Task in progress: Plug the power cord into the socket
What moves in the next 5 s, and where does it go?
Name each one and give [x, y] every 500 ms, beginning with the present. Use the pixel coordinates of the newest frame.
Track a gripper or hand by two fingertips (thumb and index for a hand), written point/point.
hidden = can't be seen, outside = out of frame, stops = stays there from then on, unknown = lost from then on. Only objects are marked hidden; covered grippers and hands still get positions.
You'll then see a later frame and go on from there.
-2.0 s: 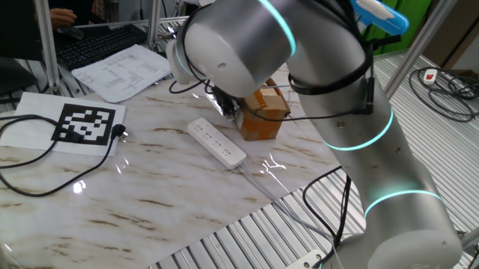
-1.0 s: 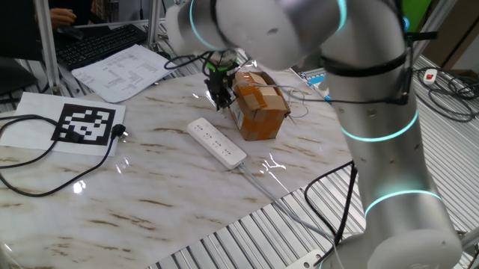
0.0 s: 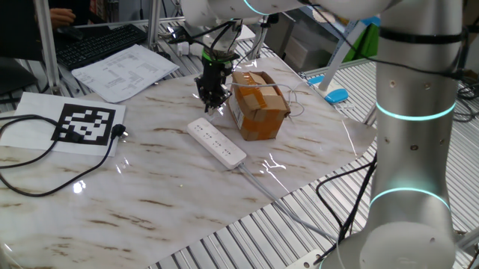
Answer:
white power plug: [210, 113] [209, 114] [207, 116] [205, 118] [203, 119] stops
human hand: [70, 23]/[76, 18] [70, 23]/[75, 18] [69, 23]/[74, 18] [68, 24]/[73, 19] [57, 27]/[61, 23] outside outside outside outside outside outside
gripper: [208, 110]/[210, 112] [206, 112]/[208, 113] [204, 114]/[207, 115] [202, 116]/[204, 117] stops

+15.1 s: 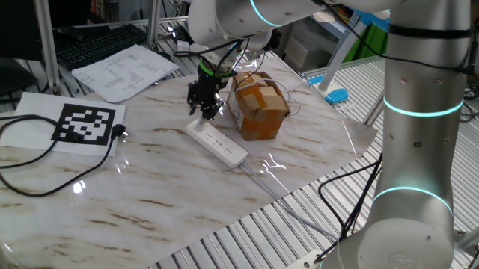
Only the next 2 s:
human hand: outside outside outside [81, 21]/[90, 19] [91, 16]/[103, 18]
gripper: [195, 117]/[198, 120] [187, 104]/[203, 116] [184, 103]/[203, 112] [193, 110]/[203, 112] [205, 116]/[205, 116]

